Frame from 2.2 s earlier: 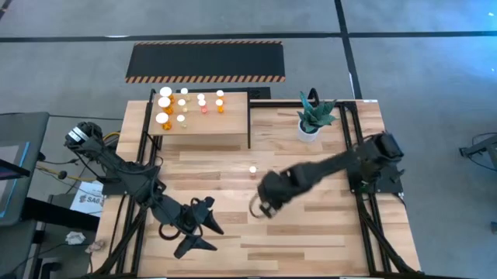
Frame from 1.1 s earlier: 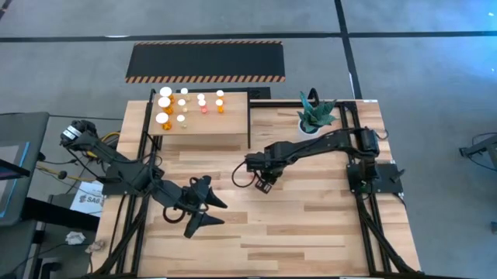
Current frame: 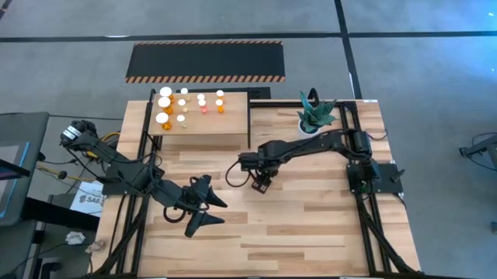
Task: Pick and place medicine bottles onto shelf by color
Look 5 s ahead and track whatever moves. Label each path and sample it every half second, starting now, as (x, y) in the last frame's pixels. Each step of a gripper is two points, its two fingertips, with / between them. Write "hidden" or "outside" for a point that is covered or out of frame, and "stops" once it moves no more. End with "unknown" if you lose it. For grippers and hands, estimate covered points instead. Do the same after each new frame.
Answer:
pink bottle with white cap: hidden hidden (253, 172) (253, 172) (253, 172) (253, 172) (253, 172) (253, 172) (253, 167) (251, 155) (249, 142)
robot's left gripper: (227, 207)/(225, 221) (227, 208)/(225, 222) (231, 197)/(229, 211) (245, 165)/(249, 177) (252, 166)/(259, 175) (249, 164)/(255, 174) (249, 163)/(256, 173) (251, 165)/(258, 174) (253, 166)/(257, 173) (257, 167)/(260, 170) (261, 152)/(264, 156)
robot's right gripper: (265, 181)/(271, 171) (270, 178)/(275, 166) (297, 169)/(304, 156) (329, 167)/(338, 157) (334, 170)/(342, 160) stops

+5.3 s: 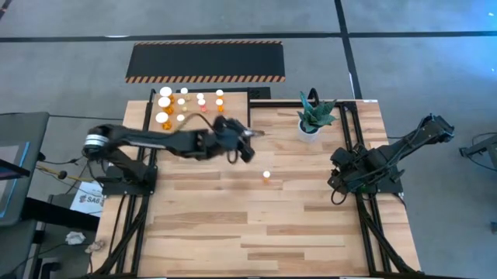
pink bottle with white cap: (248, 135) (214, 123) (206, 120) hidden hidden hidden (202, 122) hidden hidden hidden hidden
robot's left gripper: (249, 132)/(253, 135) (211, 120)/(215, 122) (200, 115)/(205, 116) (198, 116)/(203, 117) (197, 116)/(202, 117) (195, 116)/(201, 117) (198, 120)/(203, 120) stops
robot's right gripper: (332, 170)/(340, 160) (331, 170)/(339, 160) (330, 169)/(338, 160) (327, 173)/(335, 163) (318, 177)/(325, 168) (313, 179)/(321, 170) stops

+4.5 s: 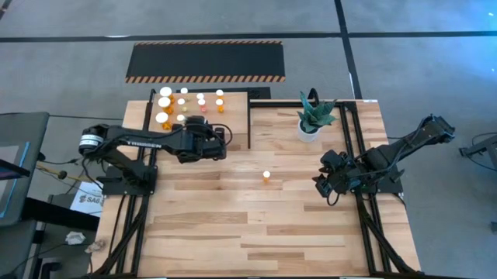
robot's left gripper: (200, 121)/(205, 121) (200, 120)/(206, 120) (198, 119)/(206, 119) (195, 113)/(206, 113) (197, 101)/(208, 103) (244, 131)/(250, 139) (265, 166)/(270, 176) (265, 171)/(273, 183) (262, 168)/(270, 178) (264, 169)/(272, 179) (269, 174)/(271, 178)

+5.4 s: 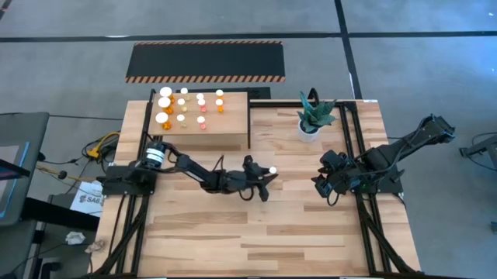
small orange bottle with white cap: (272, 172) (253, 147) (228, 130) (219, 123) stops
robot's left gripper: (275, 171)/(277, 174) (261, 144)/(264, 147) (228, 126)/(232, 128) (220, 121)/(224, 122) (219, 122)/(223, 123) (218, 121)/(222, 122) (218, 120)/(222, 121) (218, 119)/(222, 120) (219, 119)/(223, 120) (217, 120)/(224, 122) (218, 115)/(227, 117)

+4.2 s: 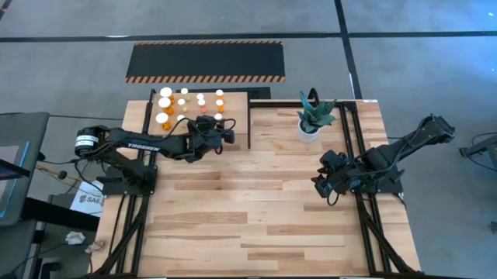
robot's left gripper: (219, 119)/(223, 120) (217, 119)/(225, 121) (216, 112)/(225, 114) (208, 100)/(216, 104) (180, 115)/(187, 122) (188, 136)/(193, 142) (194, 146)/(197, 152) (195, 150)/(198, 155) (197, 160)/(200, 166) stops

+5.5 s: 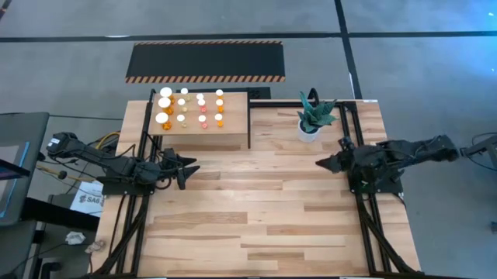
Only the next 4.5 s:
robot's left gripper: (197, 161)/(200, 167) (197, 161)/(200, 167) (197, 161)/(200, 167) (197, 161)/(200, 167) (197, 161)/(200, 167) (197, 161)/(200, 167) (197, 160)/(200, 167) (191, 147)/(194, 155) (188, 144)/(191, 152) (188, 144)/(191, 152)
robot's right gripper: (315, 164)/(319, 162) (316, 149)/(316, 143) (318, 148)/(317, 138) (319, 131)/(323, 122) (324, 121)/(330, 114) stops

